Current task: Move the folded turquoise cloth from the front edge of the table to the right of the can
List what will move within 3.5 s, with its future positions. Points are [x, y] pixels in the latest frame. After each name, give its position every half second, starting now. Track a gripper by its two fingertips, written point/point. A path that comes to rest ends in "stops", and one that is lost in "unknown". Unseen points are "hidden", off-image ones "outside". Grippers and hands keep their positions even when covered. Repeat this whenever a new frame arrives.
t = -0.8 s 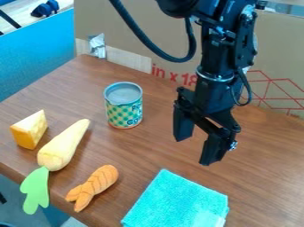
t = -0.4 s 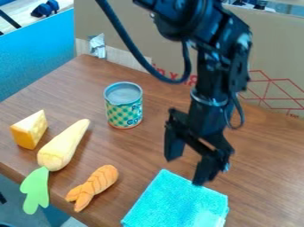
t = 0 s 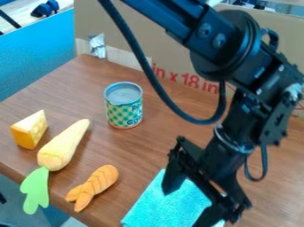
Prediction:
folded turquoise cloth: [178, 209] [178, 209] [178, 209] [177, 207] [183, 150] [194, 149] stops
black robot gripper: [167, 192]/[196, 225] [143, 208]/[178, 225] [143, 216]/[180, 225] [143, 218]/[180, 225] [161, 135]/[187, 151] [220, 132]/[245, 154] [197, 112]/[224, 134] [175, 99]/[204, 121]

